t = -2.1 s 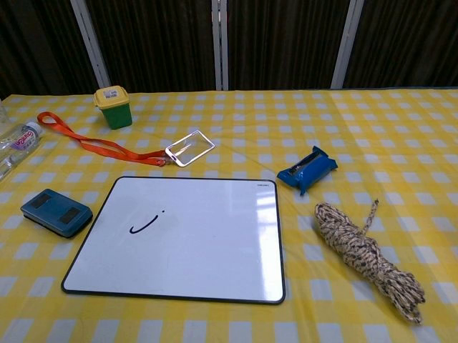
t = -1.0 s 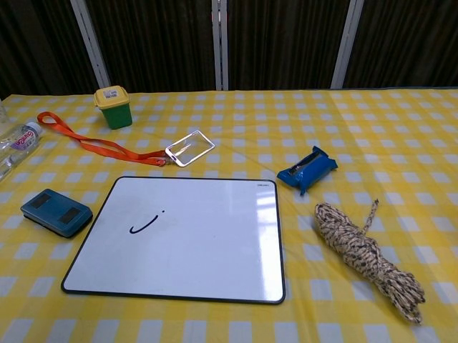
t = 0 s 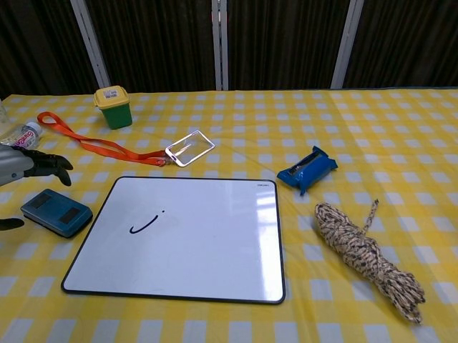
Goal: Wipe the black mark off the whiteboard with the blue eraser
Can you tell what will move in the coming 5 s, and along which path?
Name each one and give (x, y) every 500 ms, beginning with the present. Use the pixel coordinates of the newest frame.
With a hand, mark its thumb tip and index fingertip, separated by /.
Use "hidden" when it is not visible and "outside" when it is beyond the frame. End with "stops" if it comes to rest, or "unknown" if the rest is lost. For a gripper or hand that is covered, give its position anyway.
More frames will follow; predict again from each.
blue eraser: (57, 213) (59, 210) (61, 205) (94, 183) (153, 202) (179, 224) (164, 222) (141, 216) (171, 222) (173, 208) (172, 204)
left robot hand: (24, 222)/(69, 185) (44, 226)/(82, 192) (60, 222)/(84, 194) (97, 201)/(115, 168) (156, 220)/(172, 186) (183, 243)/(199, 209) (169, 240)/(185, 207) (147, 235)/(162, 202) (176, 240)/(192, 207) (180, 226)/(194, 193) (178, 222)/(191, 190)

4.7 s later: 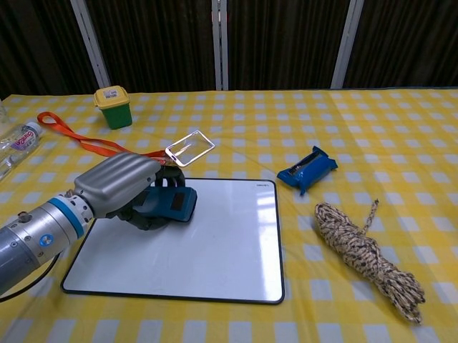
blue eraser: (161, 203) (179, 205) (212, 213) (183, 203) (190, 200) (196, 200) (186, 200) (157, 173) (86, 166) (35, 196) (50, 220)
left robot hand: (167, 221)/(181, 189) (185, 223)/(198, 190) (217, 232)/(230, 197) (190, 221)/(203, 188) (197, 219)/(209, 185) (202, 218)/(214, 184) (193, 218)/(205, 185) (164, 191)/(173, 156) (93, 186)/(103, 149) (41, 214)/(58, 180) (29, 235)/(59, 169)

